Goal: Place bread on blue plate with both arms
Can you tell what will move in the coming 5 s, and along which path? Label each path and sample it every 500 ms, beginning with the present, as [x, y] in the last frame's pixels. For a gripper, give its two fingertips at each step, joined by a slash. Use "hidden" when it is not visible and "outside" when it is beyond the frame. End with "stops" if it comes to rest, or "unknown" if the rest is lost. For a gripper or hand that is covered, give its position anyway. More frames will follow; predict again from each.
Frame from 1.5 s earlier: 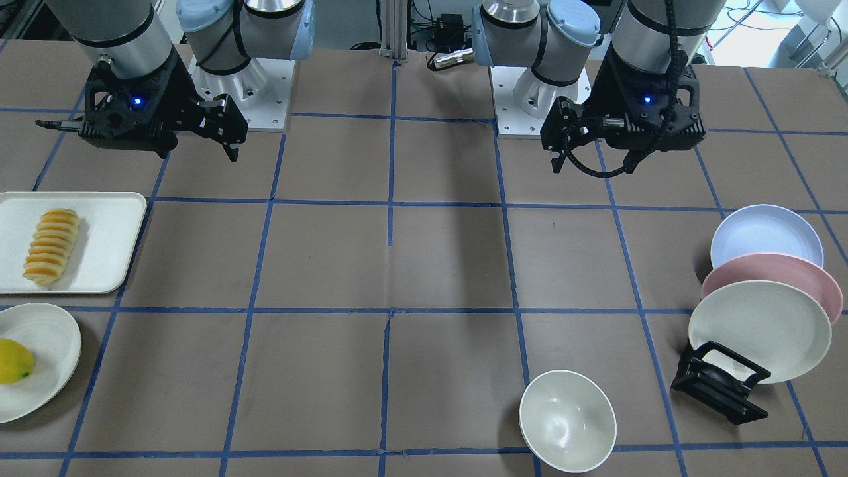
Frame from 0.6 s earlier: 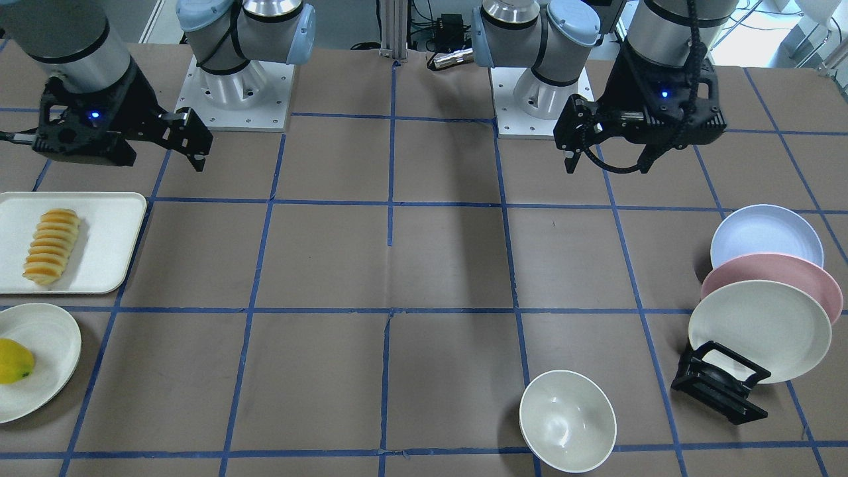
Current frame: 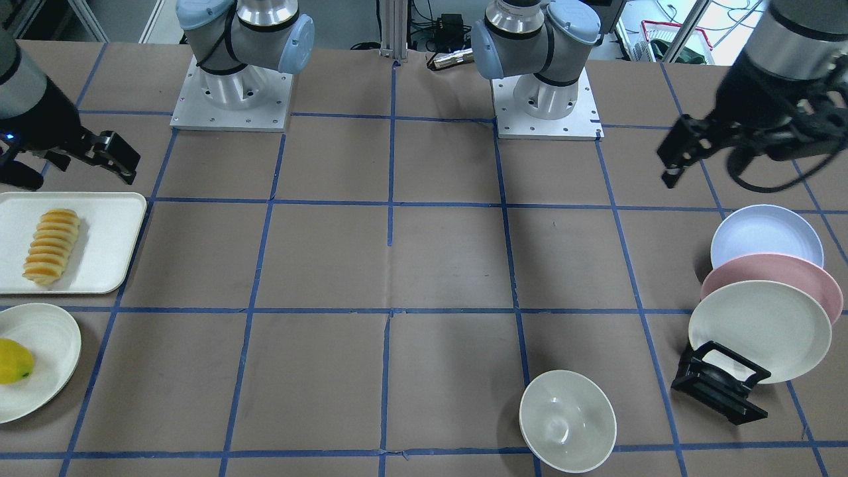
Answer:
ridged yellow bread: [52, 246] [52, 246] [52, 246] [48, 246] [40, 244] [32, 243] [46, 239] [67, 235] [124, 232] [163, 230] [199, 228]
blue plate: [767, 242] [767, 242] [767, 242] [767, 242] [766, 241] [766, 240] [754, 218] [738, 190] [673, 174] [582, 203] [488, 247]
robot's left gripper: [786, 175]/[733, 190] outside/[809, 198] outside/[822, 221] [847, 266]/[805, 254] [827, 273]/[799, 264] [813, 269]/[813, 269] [827, 254]/[827, 254] [798, 213]/[798, 213] [719, 191]/[719, 191] [617, 239]/[617, 239] [530, 269]/[530, 269]
robot's right gripper: [109, 187]/[50, 172] [66, 218]/[11, 207] [52, 247]/[1, 241] [64, 257]/[17, 253] [73, 257]/[31, 253] [44, 255]/[34, 254] [14, 248]/[5, 247] [55, 249]/[48, 248] [127, 244]/[121, 242] [154, 244]/[147, 242] [187, 241]/[181, 239]

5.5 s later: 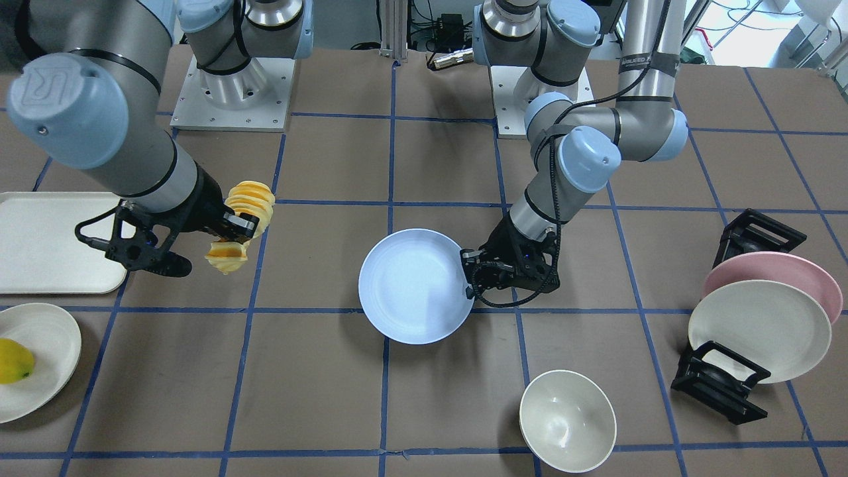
ridged yellow bread: [241, 227] [294, 249] [328, 263] [351, 273] [374, 283] [383, 288] stops
blue plate: [417, 285] [401, 289] stops
robot's left gripper: [471, 295]/[471, 295] [447, 297]/[447, 297] [494, 303]/[453, 298] [565, 244]/[507, 236] [591, 180]/[527, 174] [609, 175]/[542, 172] [627, 167]/[562, 164] stops
robot's right gripper: [240, 239]/[234, 237] [300, 262]/[293, 260] [345, 290]/[339, 290] [376, 303]/[370, 302] [393, 292]/[388, 292] [405, 291]/[383, 288] [415, 287]/[367, 281] [392, 277]/[341, 269] [278, 255]/[219, 245] [231, 208]/[170, 195] [229, 190]/[167, 178]

